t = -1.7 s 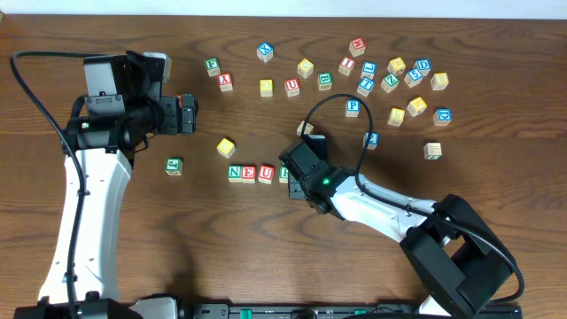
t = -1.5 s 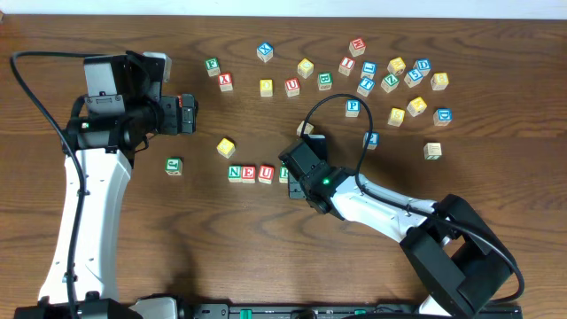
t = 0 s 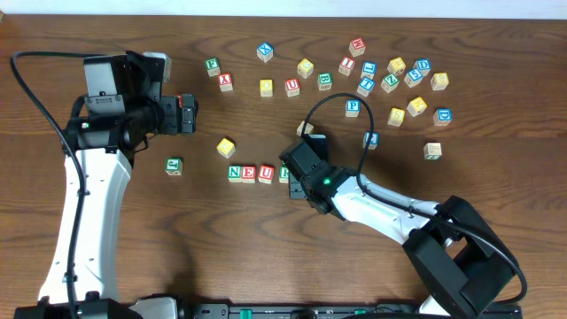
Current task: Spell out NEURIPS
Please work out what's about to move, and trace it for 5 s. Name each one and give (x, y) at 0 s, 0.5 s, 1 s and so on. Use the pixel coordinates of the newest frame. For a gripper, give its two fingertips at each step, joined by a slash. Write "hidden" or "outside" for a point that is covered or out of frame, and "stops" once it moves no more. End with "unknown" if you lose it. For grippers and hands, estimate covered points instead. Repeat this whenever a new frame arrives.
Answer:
robot's right gripper: (298, 178)/(314, 178) (300, 172)/(317, 171) (299, 162)/(317, 161) (301, 157)/(322, 155) (320, 126)/(345, 123) (347, 99)/(377, 100) (348, 92)/(376, 93) (349, 74)/(376, 77) (355, 79)/(380, 84) (351, 88)/(376, 90) (340, 99)/(363, 100)

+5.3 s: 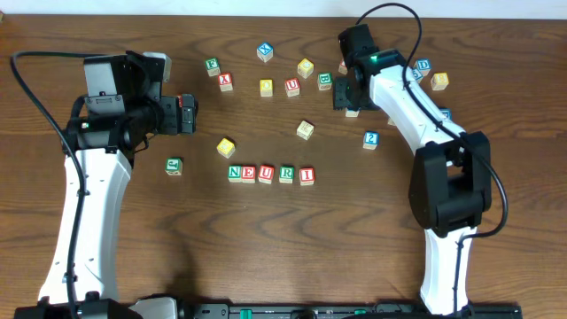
blue P block: (353, 108) (353, 108) (353, 108) (353, 108) (353, 108) (353, 108) (353, 108) (353, 108) (353, 107) (352, 99) (349, 90)
robot's right gripper: (342, 101)/(365, 102) (344, 104)/(365, 105) (343, 102)/(364, 102) (346, 100)/(366, 101) (346, 103)/(365, 104) (348, 105)/(363, 105) (350, 105)/(360, 105) (351, 105)/(358, 105) (351, 105)/(358, 105) (351, 94)/(359, 94) (340, 85)/(348, 85)

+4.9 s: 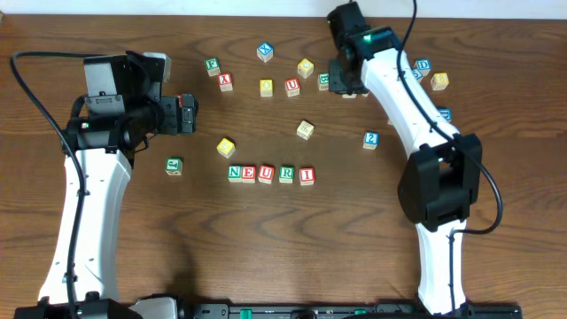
robot's right gripper: (346, 85)/(354, 85) (333, 76)/(342, 75) (336, 103)/(344, 103) (350, 139)/(359, 140) (332, 172)/(341, 173) (332, 175)/(340, 175) (331, 176)/(339, 177) (326, 176)/(334, 177) stops

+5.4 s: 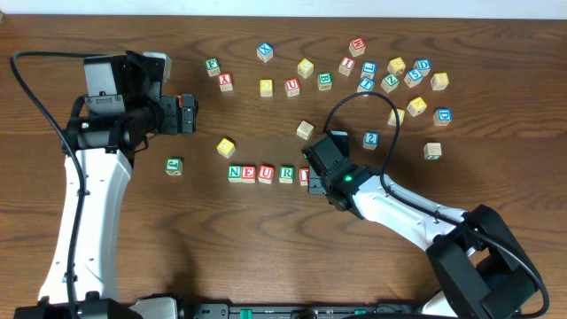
robot's right gripper: (322, 174)/(329, 174) (322, 174)/(330, 174) (319, 174)/(333, 174) (319, 174)/(333, 174) (321, 171)/(334, 171) (336, 159)/(346, 160) (343, 189)/(354, 189) (341, 198)/(351, 198) (339, 195)/(349, 196) (339, 196)/(349, 197) (333, 199)/(344, 200)

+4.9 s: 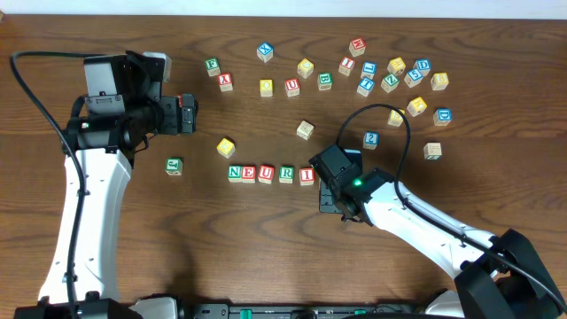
robot's right gripper: (333, 199)/(344, 200) (330, 198)/(341, 199) (329, 199)/(339, 200) (331, 194)/(341, 195) (330, 189)/(340, 190) (329, 190)/(339, 191) (330, 188)/(339, 189) (330, 188)/(340, 189) (329, 187)/(339, 187) (336, 198)/(345, 198) (347, 187)/(358, 188)

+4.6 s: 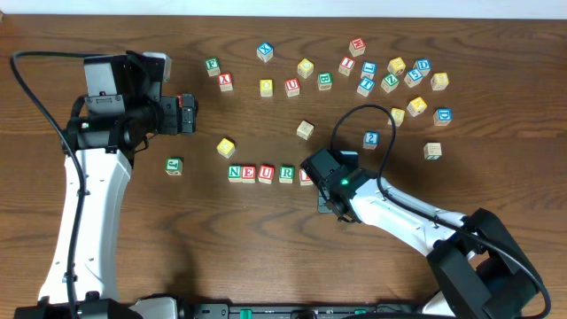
robot's right gripper: (338, 199)/(348, 200) (346, 173)/(357, 174) (344, 115)/(366, 116) (364, 109)/(389, 109) (360, 106)/(391, 106) (378, 96)/(409, 105) (373, 108)/(402, 118) (380, 100)/(410, 111) (380, 104)/(409, 116) stops

